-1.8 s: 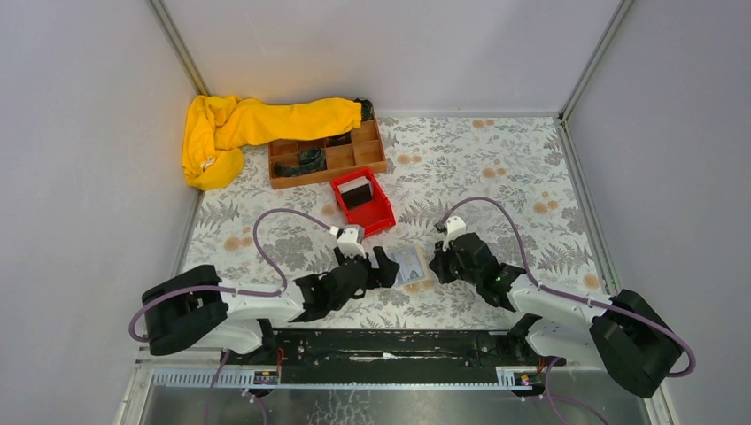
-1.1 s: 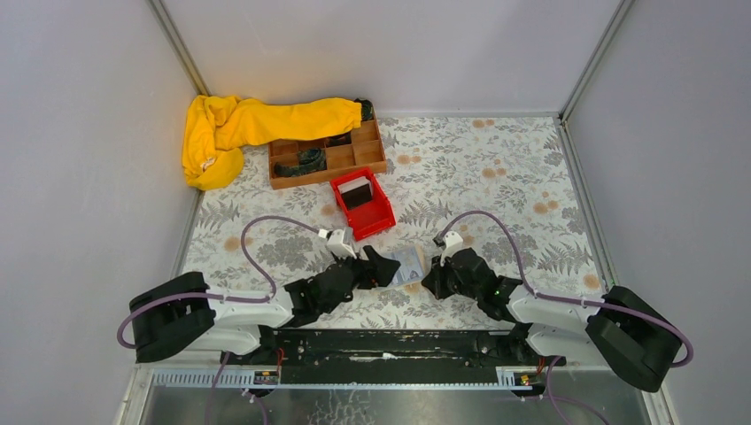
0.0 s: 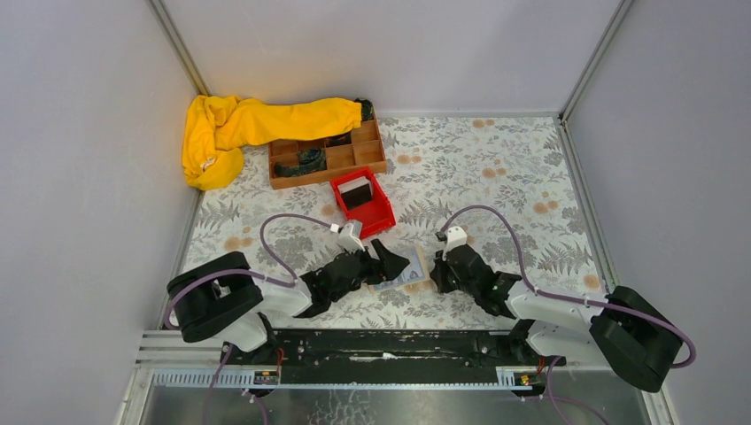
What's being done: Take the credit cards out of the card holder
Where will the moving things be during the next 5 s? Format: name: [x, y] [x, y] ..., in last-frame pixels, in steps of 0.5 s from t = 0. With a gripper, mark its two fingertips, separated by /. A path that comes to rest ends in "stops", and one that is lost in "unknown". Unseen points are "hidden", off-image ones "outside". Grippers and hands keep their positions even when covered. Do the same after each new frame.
robot's right gripper: [432, 273]/[432, 273] [426, 278]/[426, 278] [426, 265]/[426, 265] [423, 271]/[423, 271] [414, 264]/[414, 264] stops

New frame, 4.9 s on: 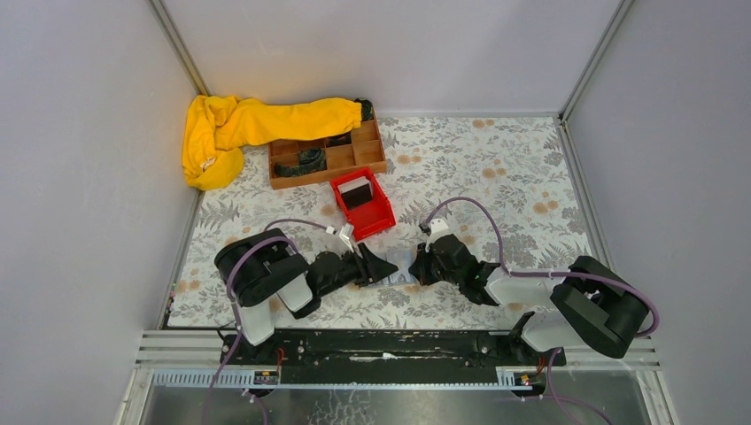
white credit card: [399, 267] [399, 267] [399, 267] [399, 267] [399, 267] [398, 267] [395, 267] [388, 265] [383, 257] [382, 253] [387, 260]
robot's left gripper: [387, 267]/[396, 265] [388, 267]/[389, 267] [387, 266]/[387, 266] [382, 269]/[385, 267] [385, 265]/[390, 263] [389, 263]/[391, 262] [388, 264]/[388, 264] [380, 264]/[380, 264] [375, 253]/[375, 253] [377, 257]/[377, 257] [379, 259]/[379, 259]

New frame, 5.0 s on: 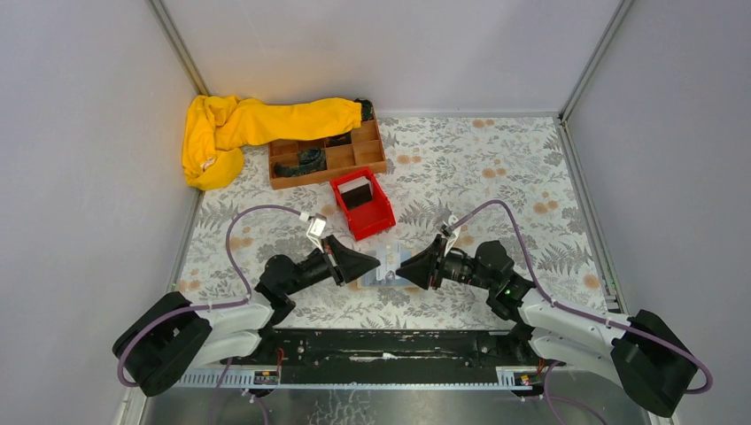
robot's right gripper: [397, 272]/[400, 265] [398, 269]/[398, 269] [397, 266]/[397, 266] [397, 266]/[397, 266] [396, 265]/[396, 265] [396, 264]/[396, 264] [395, 260]/[395, 260] stops

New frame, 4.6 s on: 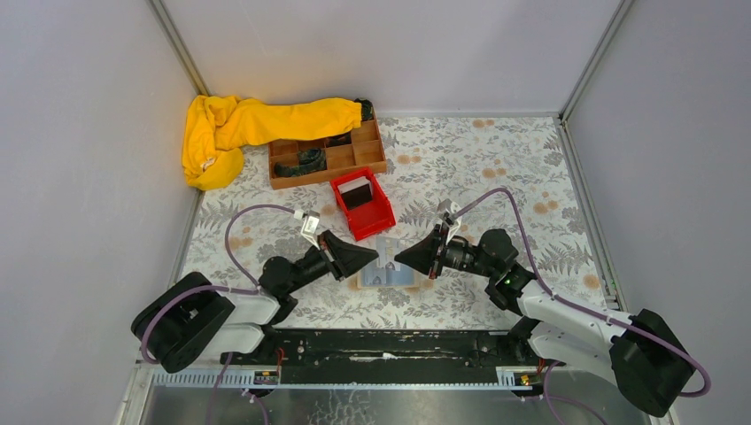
white credit card: [387, 254] [388, 255] [389, 256] [390, 256] [390, 255] [392, 241] [398, 203] [372, 182] [358, 182] [359, 186] [359, 192]
robot's left gripper: [379, 253]/[379, 253] [379, 255]/[379, 256] [382, 259]/[382, 262] [381, 259]/[382, 263] [381, 258]/[381, 262] [382, 259]/[382, 259] [392, 207]/[392, 207] [363, 183]/[363, 183] [350, 190]/[350, 190] stops
robot's right gripper: [395, 257]/[395, 257] [395, 254]/[395, 254] [393, 258]/[393, 258] [394, 258]/[394, 258] [395, 257]/[395, 257] [396, 256]/[396, 255] [410, 234]/[418, 225] [418, 242]/[428, 236] [416, 250]/[425, 246] stops

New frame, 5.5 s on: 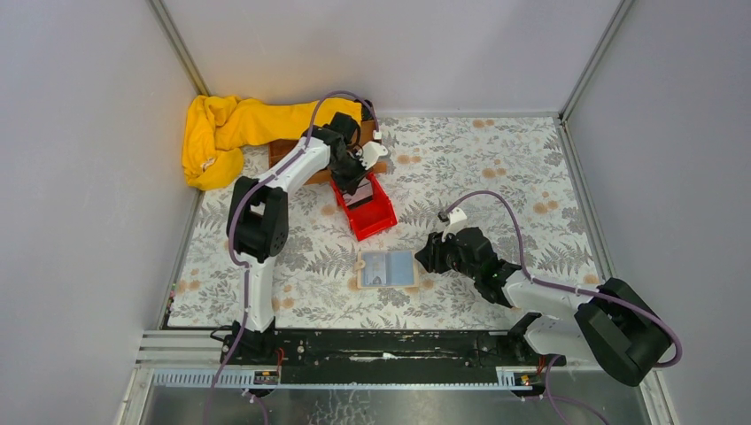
robot's left gripper: [351, 190]/[351, 190] [350, 189]/[350, 189] [350, 187]/[352, 191] [351, 169]/[354, 173] [373, 201]/[375, 202] [396, 248]/[408, 258] [373, 263]/[376, 264] [363, 264]/[364, 265] [362, 267]/[363, 267] [364, 268]/[366, 268] [374, 262]/[376, 263]
robot's right gripper: [416, 254]/[425, 250] [415, 255]/[423, 251] [414, 255]/[423, 251] [414, 255]/[423, 251] [410, 250]/[417, 248] [398, 259]/[399, 258] [399, 269]/[399, 269] [392, 275]/[392, 275] stops

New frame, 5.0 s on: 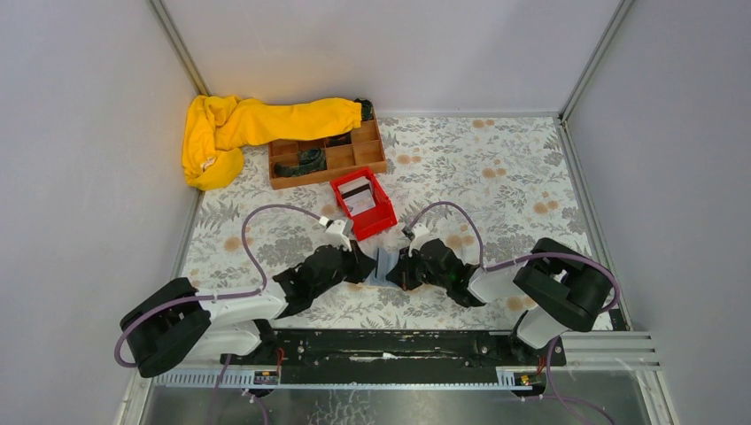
card holder with clear blue sleeves: [385, 269] [385, 269] [386, 271] [388, 271] [391, 272] [395, 273] [400, 274] [403, 275] [401, 274] [399, 272] [402, 267]
robot's left gripper: [375, 262]/[377, 262] [378, 267]/[381, 267] [383, 265]/[385, 266] [386, 268]/[388, 268] [384, 268]/[391, 270] [378, 268]/[397, 275] [379, 268]/[403, 278] [378, 268]/[403, 277] [378, 269]/[383, 270] [373, 264]/[373, 264] [360, 259]/[388, 265]
robot's right gripper: [387, 276]/[387, 276] [391, 278]/[391, 278] [395, 277]/[395, 277] [401, 269]/[401, 269] [408, 275]/[408, 275] [405, 273]/[405, 273] [416, 262]/[424, 260] [422, 254]/[428, 252] [415, 269]/[415, 269] [394, 297]/[394, 297] [409, 286]/[409, 286]

